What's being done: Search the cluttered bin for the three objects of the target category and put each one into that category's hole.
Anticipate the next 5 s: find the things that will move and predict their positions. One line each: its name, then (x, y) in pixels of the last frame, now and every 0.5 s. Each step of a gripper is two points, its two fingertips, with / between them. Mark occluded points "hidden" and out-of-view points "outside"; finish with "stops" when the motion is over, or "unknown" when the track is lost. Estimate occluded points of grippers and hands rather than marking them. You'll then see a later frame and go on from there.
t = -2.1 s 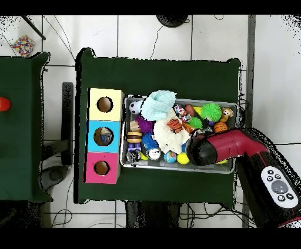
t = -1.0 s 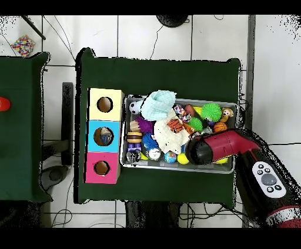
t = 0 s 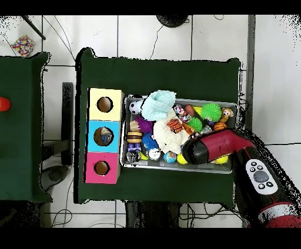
blue and white patterned pouch: hidden hidden (200, 152) (195, 153) (183, 153) (165, 154) (144, 153) (125, 155) (117, 157) (112, 154) (107, 150)
gripper: (201, 143)/(200, 141) (202, 143)/(201, 141) (208, 147)/(208, 145) (205, 151)/(205, 148) (191, 149)/(191, 147) (174, 152)/(174, 150) (151, 147)/(151, 144) (132, 149)/(132, 147) (126, 153)/(126, 151) (120, 150)/(120, 148) (114, 145)/(115, 143)

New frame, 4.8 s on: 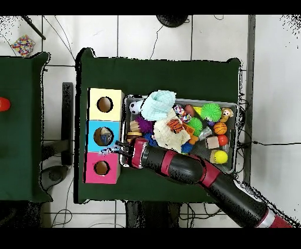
blue and white patterned pouch: (109, 151) (104, 148) (104, 145) (104, 145) (100, 148) (97, 151) (100, 152) (103, 149) (109, 146) (120, 138) (127, 137)
gripper: (117, 147)/(117, 144) (113, 144)/(113, 142) (113, 141)/(114, 139) (114, 140)/(114, 138) (109, 143)/(109, 141) (105, 146)/(105, 144) (107, 147)/(107, 145) (109, 146)/(108, 145) (115, 142)/(115, 141) (128, 134)/(128, 132) (131, 133)/(132, 132)

